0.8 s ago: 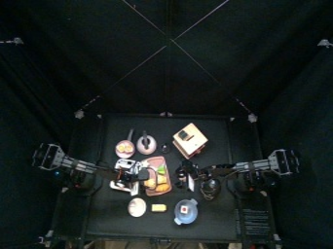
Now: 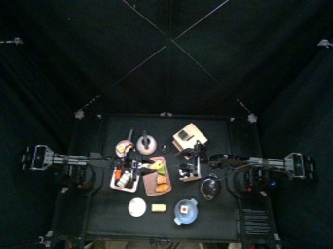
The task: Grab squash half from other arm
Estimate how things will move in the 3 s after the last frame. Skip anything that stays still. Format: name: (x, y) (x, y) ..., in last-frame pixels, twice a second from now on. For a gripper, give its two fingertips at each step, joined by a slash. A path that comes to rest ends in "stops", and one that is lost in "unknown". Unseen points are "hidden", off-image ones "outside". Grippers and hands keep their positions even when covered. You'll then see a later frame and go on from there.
yellow squash half: (156, 166) (157, 152) (165, 154) stops
robot's left gripper: (155, 161)/(154, 172) (154, 149)/(154, 160) (162, 153)/(162, 164) (162, 152)/(162, 162) (162, 151)/(163, 162) stops
robot's right gripper: (177, 166)/(178, 154) (176, 161)/(174, 150) (175, 156)/(174, 144) (174, 159)/(173, 147) (171, 162)/(169, 149) stops

